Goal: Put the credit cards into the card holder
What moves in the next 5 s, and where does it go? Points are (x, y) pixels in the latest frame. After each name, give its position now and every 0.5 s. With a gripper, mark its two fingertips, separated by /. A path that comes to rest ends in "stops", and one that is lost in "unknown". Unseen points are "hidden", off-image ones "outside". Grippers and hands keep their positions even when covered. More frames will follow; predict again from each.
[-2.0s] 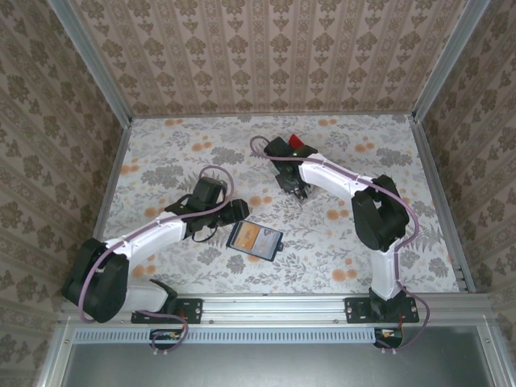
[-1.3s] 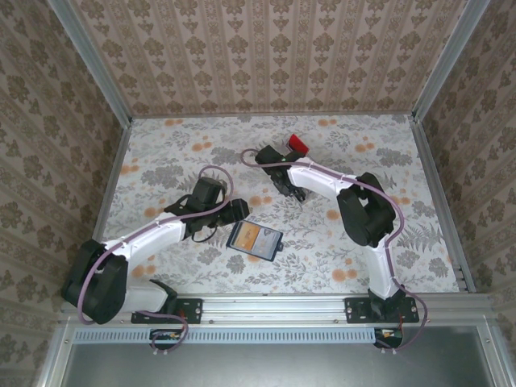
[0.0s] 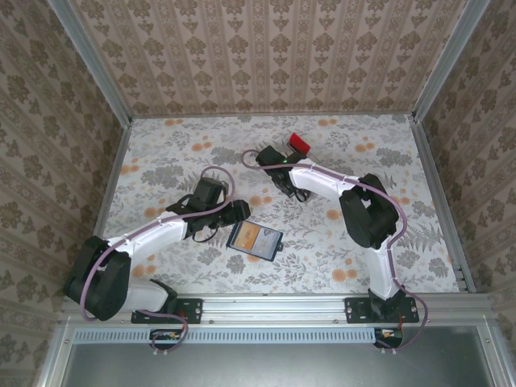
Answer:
clear stand with cards: (303, 166) (303, 166) (304, 166) (305, 165) (306, 163) (305, 163) (302, 165) (296, 169) stops
robot's right gripper: (302, 180)/(302, 179) (300, 180)/(304, 177) (300, 187)/(306, 182) (303, 183)/(308, 179) (304, 181)/(307, 178) (305, 180)/(305, 179) (301, 182)/(301, 182) (284, 188)/(284, 188) (285, 189)/(285, 189) (285, 188)/(285, 188) (281, 188)/(281, 188)

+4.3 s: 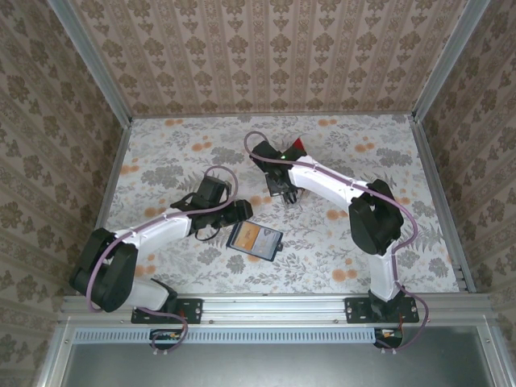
black credit card: (275, 185) (270, 182) (272, 184) (271, 184) (265, 179) (260, 174) stops
robot's left gripper: (231, 218)/(249, 212) (231, 218)/(249, 212) (229, 206)/(245, 196) (246, 185)/(254, 173) (256, 172)/(256, 170) (256, 167)/(256, 167) (256, 167)/(256, 165) (256, 166)/(256, 164) (256, 166)/(256, 165) (256, 165)/(255, 163) (255, 171)/(255, 170)
robot's right gripper: (287, 186)/(287, 186) (281, 184)/(281, 184) (279, 192)/(279, 192) (273, 182)/(273, 182) (268, 178)/(268, 178) (262, 175)/(266, 179) (263, 173)/(265, 175) (264, 172)/(267, 175) (266, 172)/(268, 174) (269, 172)/(271, 174) (273, 175)/(273, 175)

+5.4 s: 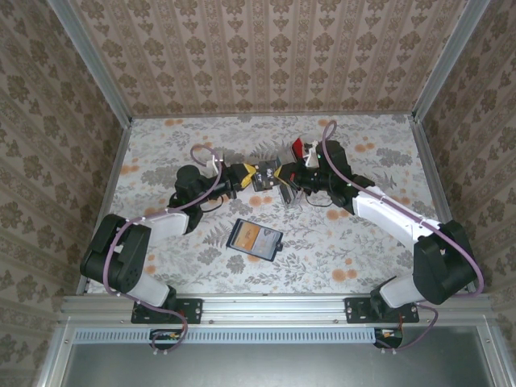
black credit card: (266, 175) (248, 188) (239, 199) (238, 200) (241, 198) (244, 197) (249, 192) (251, 188) hidden hidden hidden
robot's left gripper: (255, 171)/(255, 170) (241, 182)/(241, 182) (233, 192)/(233, 192) (232, 193)/(232, 193) (232, 193)/(232, 193) (234, 192)/(234, 192) (244, 184)/(244, 184) (246, 180)/(246, 180) (239, 194)/(246, 186) (223, 219)/(239, 210) (229, 233)/(247, 228)
robot's right gripper: (277, 175)/(277, 175) (287, 178)/(287, 178) (284, 190)/(284, 190) (286, 189)/(286, 188) (284, 191)/(287, 190) (277, 182)/(286, 180) (261, 189)/(268, 191) (254, 183)/(257, 186) (262, 190)/(262, 190) (276, 229)/(276, 230) (288, 238)/(289, 238)

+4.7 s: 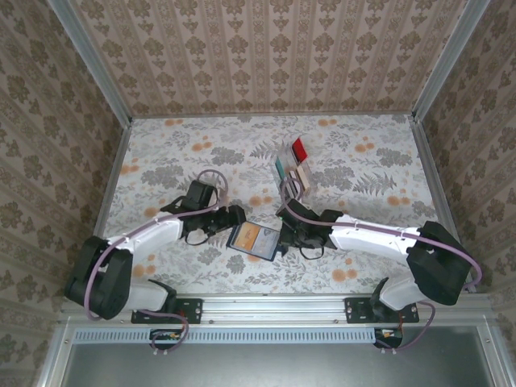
black credit card: hidden hidden (279, 239) (278, 236) (276, 233) (275, 231) (269, 237) stops
dark blue card holder: (255, 240) (255, 241) (254, 241) (257, 241) (260, 242) (264, 242) (264, 242) (264, 242) (266, 241) stops
robot's left gripper: (226, 226)/(243, 219) (228, 233)/(247, 229) (228, 233)/(247, 230) (231, 234)/(242, 231) (238, 236)/(246, 233) (231, 233)/(245, 228) (236, 237)/(247, 234) (239, 237)/(248, 234) (241, 236)/(247, 235) stops
robot's right gripper: (287, 237)/(287, 237) (289, 236)/(289, 236) (284, 235)/(285, 235) (278, 233)/(278, 233) (269, 223)/(269, 223) (279, 227)/(279, 227) (273, 235)/(273, 235) (276, 235)/(276, 235) (268, 235)/(268, 235) stops

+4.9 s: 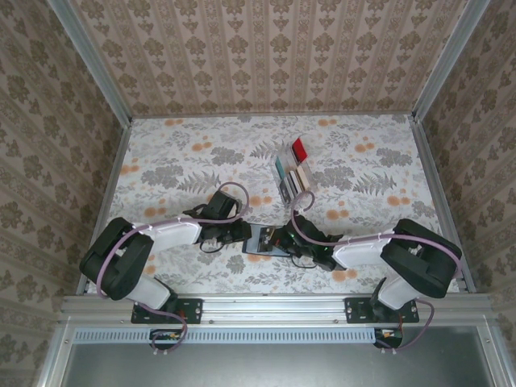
robot's left gripper: (244, 236)/(249, 235) (244, 236)/(249, 235) (244, 236)/(249, 235) (242, 234)/(247, 233) (243, 235)/(248, 234) (243, 235)/(248, 234) (243, 235)/(248, 234) (240, 235)/(249, 233) (237, 234)/(252, 230) (243, 234)/(256, 229) (249, 227)/(260, 223)
robot's right gripper: (272, 237)/(272, 237) (272, 235)/(272, 235) (280, 235)/(280, 236) (277, 234)/(277, 234) (277, 235)/(277, 235) (268, 234)/(268, 234) (261, 233)/(265, 235) (273, 230)/(279, 231) (286, 231)/(303, 232) (293, 237)/(298, 237) (295, 239)/(298, 239)

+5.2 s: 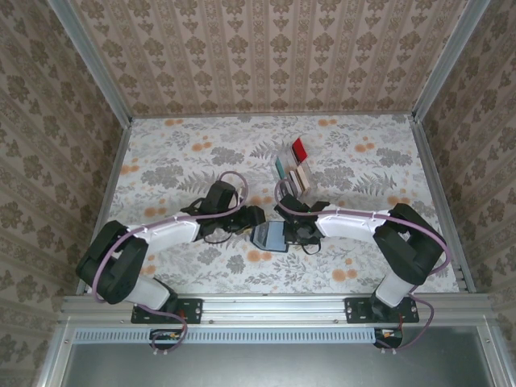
dark blue card holder: (270, 236) (273, 236) (277, 236) stops
robot's left gripper: (256, 224)/(265, 220) (269, 226)/(277, 223) (270, 225)/(277, 222) (270, 226)/(277, 223) (270, 226)/(277, 223) (278, 226)/(284, 225) (281, 231)/(286, 230) (278, 230)/(283, 228) (267, 227)/(276, 225) (264, 235)/(273, 234) (265, 235)/(273, 235)
robot's right gripper: (292, 239)/(295, 239) (295, 235)/(301, 236) (299, 235)/(302, 235) (300, 236)/(304, 237) (304, 238)/(305, 238) (305, 233)/(305, 233) (299, 232)/(299, 232) (288, 231)/(288, 231) (287, 232)/(287, 232) (287, 231)/(287, 231) (281, 229)/(281, 229)

